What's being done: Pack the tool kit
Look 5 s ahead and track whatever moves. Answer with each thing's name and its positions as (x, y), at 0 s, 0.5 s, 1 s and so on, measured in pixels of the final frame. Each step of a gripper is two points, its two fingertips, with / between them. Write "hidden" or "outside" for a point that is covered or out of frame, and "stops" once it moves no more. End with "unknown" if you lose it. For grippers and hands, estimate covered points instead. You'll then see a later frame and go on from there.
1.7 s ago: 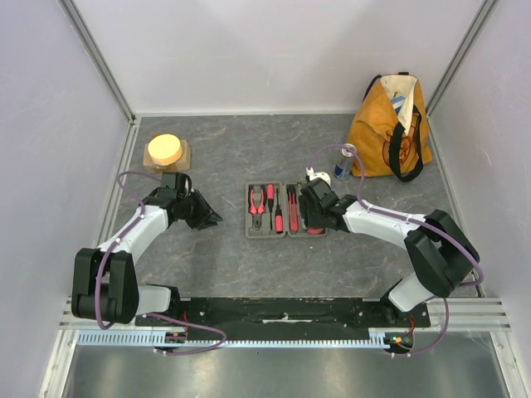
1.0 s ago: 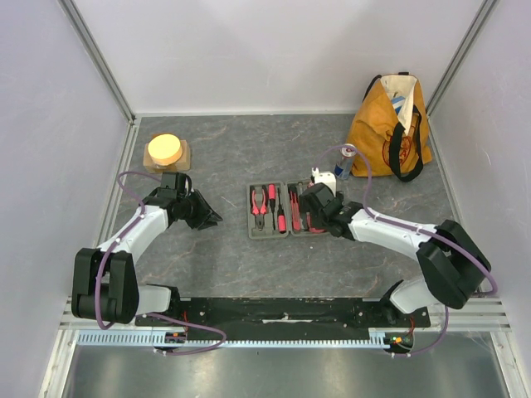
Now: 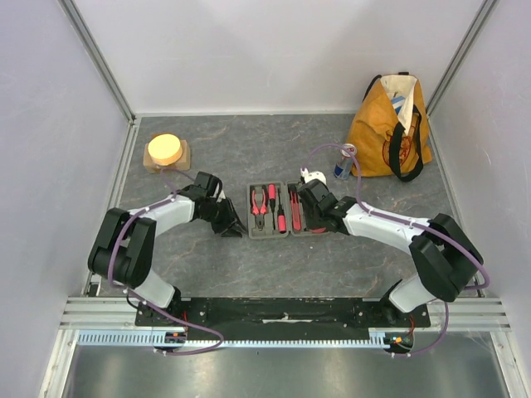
robot's left gripper: (242, 234)/(246, 232) (249, 232)/(254, 229) (252, 231)/(255, 229) (254, 231)/(256, 230) (253, 231)/(256, 230) (254, 231)/(255, 230) (260, 240)/(262, 239) (260, 240)/(262, 239) (260, 241)/(261, 240) (259, 241)/(261, 240) (255, 241)/(256, 241)
robot's right gripper: (308, 222)/(313, 221) (306, 221)/(314, 220) (313, 225)/(322, 223) (313, 229)/(319, 227) (312, 225)/(314, 224) (307, 219)/(322, 217) (324, 236)/(330, 238) (325, 220)/(332, 224) (324, 220)/(327, 222) (326, 219)/(327, 220) (326, 194)/(328, 195)

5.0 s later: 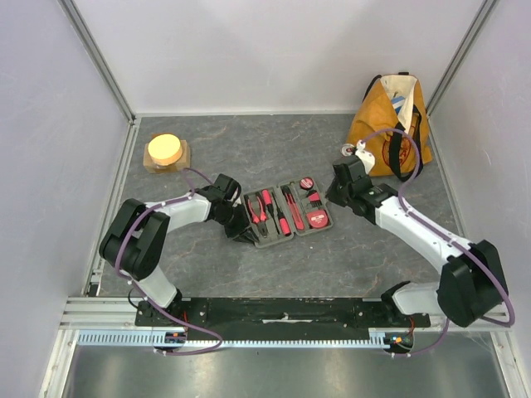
grey tool kit case: (287, 212) (287, 212) (286, 213) (285, 213) (284, 212) (284, 212) (267, 213) (259, 214) (259, 211) (251, 212) (248, 212)
robot's left gripper: (255, 242)/(257, 241) (254, 241)/(256, 241) (252, 241)/(255, 239) (235, 210)/(249, 204) (193, 205)/(206, 194) (196, 214)/(208, 203) (219, 226)/(230, 215) (226, 227)/(235, 217) (230, 213)/(235, 209) (221, 208)/(227, 205) (218, 207)/(224, 204)
robot's right gripper: (327, 193)/(330, 194) (320, 220)/(320, 220) (319, 215)/(320, 216) (291, 196)/(304, 195) (253, 246)/(263, 238) (252, 245)/(254, 243) (245, 242)/(245, 242) (235, 244)/(235, 244) (228, 238)/(240, 229) (282, 195)/(298, 194) (294, 221)/(304, 219)

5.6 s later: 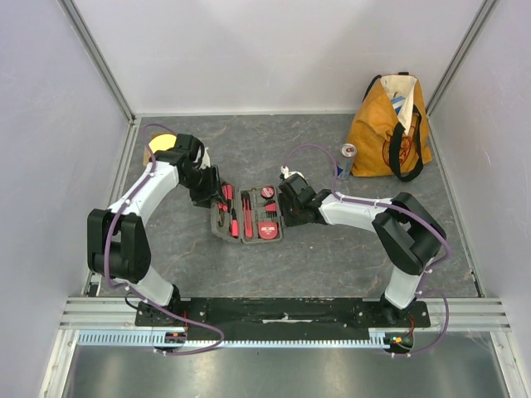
grey tool kit case: (246, 213) (251, 213) (258, 215) (263, 213) (264, 212) (265, 212) (264, 212) (264, 212) (275, 204) stops
robot's left gripper: (216, 207)/(226, 203) (222, 204)/(234, 201) (245, 201)/(255, 199) (245, 210)/(257, 206) (239, 223)/(252, 219) (244, 223)/(255, 219) (246, 223)/(256, 219) (245, 222)/(256, 217) (257, 212)/(267, 208) (216, 177)/(239, 170) (157, 187)/(184, 181)
robot's right gripper: (282, 223)/(289, 222) (282, 223)/(289, 222) (283, 222)/(289, 222) (308, 217)/(323, 218) (278, 206)/(298, 205) (277, 210)/(290, 209) (275, 206)/(278, 205) (275, 203)/(278, 203) (287, 199)/(295, 198) (330, 155)/(355, 159) (412, 151)/(445, 167)

